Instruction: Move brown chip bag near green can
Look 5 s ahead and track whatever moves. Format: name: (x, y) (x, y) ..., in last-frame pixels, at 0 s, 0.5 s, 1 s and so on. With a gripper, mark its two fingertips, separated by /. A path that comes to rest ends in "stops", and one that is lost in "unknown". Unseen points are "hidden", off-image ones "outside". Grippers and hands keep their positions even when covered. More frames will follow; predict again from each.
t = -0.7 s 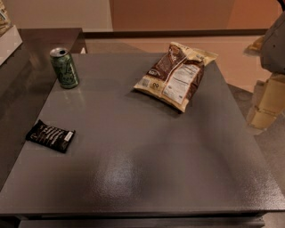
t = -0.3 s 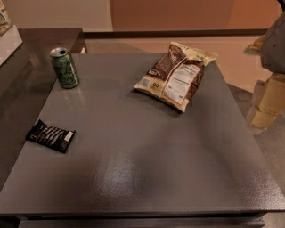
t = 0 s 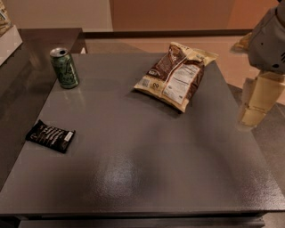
brown chip bag: (175, 76) (175, 76) (175, 76) (175, 76) (175, 76) (175, 76) (175, 76) (175, 76) (175, 77) (172, 77) (166, 76)
robot gripper: (232, 49)/(243, 129) (199, 45)/(220, 120) (171, 42)/(202, 110) (150, 43)/(189, 100) (139, 46)/(185, 94) (140, 49)/(188, 90) (142, 56)/(191, 92) (145, 66)/(189, 98) (150, 75)/(182, 100) (153, 80)/(174, 97) (152, 81)/(163, 90)

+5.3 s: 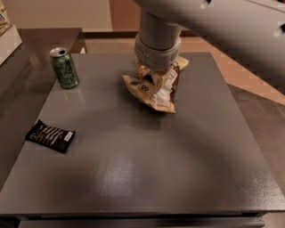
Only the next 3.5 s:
brown chip bag: (156, 77) (137, 82) (120, 87) (106, 90) (99, 91) (98, 93) (98, 94) (98, 95)
green can: (65, 68) (65, 68) (65, 68) (65, 68) (65, 68) (57, 68) (36, 75) (17, 81)
robot gripper: (145, 81)/(155, 90) (127, 87)/(138, 97) (111, 94)/(122, 104) (97, 99)/(108, 108) (89, 99)/(100, 108) (80, 97)/(106, 107) (66, 91)/(120, 108) (55, 87)/(130, 110)

